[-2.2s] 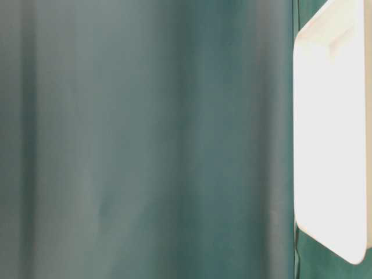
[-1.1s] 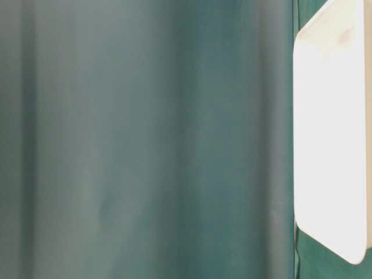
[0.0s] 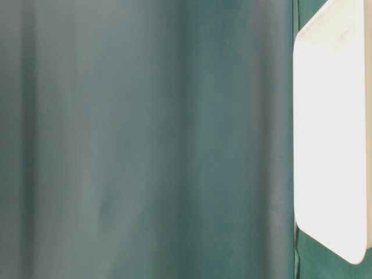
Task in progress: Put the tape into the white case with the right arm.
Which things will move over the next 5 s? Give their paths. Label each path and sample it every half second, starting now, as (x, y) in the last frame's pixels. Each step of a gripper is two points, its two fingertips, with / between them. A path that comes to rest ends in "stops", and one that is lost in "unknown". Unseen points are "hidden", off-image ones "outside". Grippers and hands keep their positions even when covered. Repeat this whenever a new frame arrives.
robot's right gripper: outside outside outside/(275, 23) (364, 108)/(328, 128) outside/(355, 233) outside outside outside outside outside outside

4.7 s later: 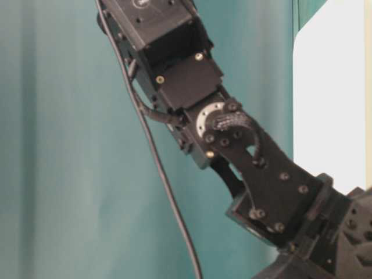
yellow tape roll: hidden hidden (371, 278) (313, 260) (283, 228) (291, 201) (293, 199) (314, 193) (335, 187) stops
robot's right gripper: outside outside outside (297, 266)/(294, 263) (274, 230)/(272, 228) (285, 199)/(283, 197) (282, 201)/(280, 198) (295, 206)/(278, 189) (294, 177)/(276, 164) (291, 84)/(274, 81) (287, 11)/(273, 17)

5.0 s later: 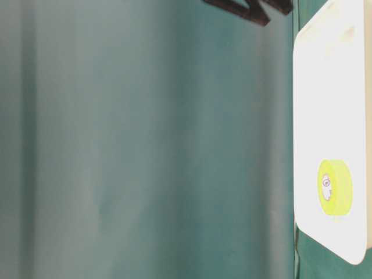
robot's right gripper: (287, 10)/(273, 16) outside outside outside outside outside outside outside outside outside outside

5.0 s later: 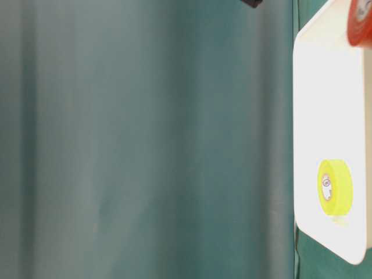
red tape roll: (368, 14) (329, 39) (307, 52) (334, 52) (351, 52) stops
robot's right gripper: outside (348, 15)/(342, 19) (322, 38)/(317, 41) (353, 14)/(316, 37) outside/(317, 11) outside outside outside outside outside outside

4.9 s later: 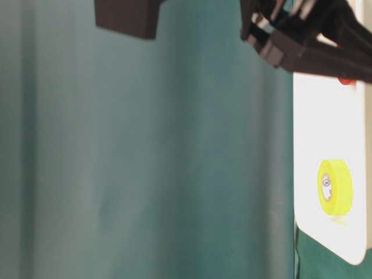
blue tape roll: hidden hidden hidden hidden hidden hidden hidden (336, 118) (308, 118) (307, 120) (316, 121)
robot's right gripper: outside outside outside outside outside outside outside (320, 119)/(316, 118) (290, 121)/(287, 119) (291, 121)/(288, 119) (301, 125)/(284, 114)

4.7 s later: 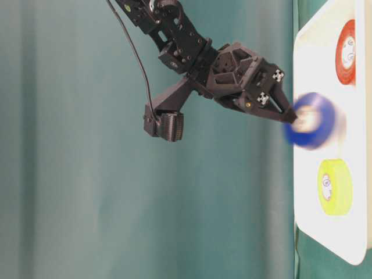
blue tape roll: (310, 120) (319, 122) (328, 123) (335, 124) stops
robot's right gripper: (292, 122)/(286, 119) (312, 113)/(293, 104) (305, 39)/(287, 38) outside outside outside outside outside outside outside outside

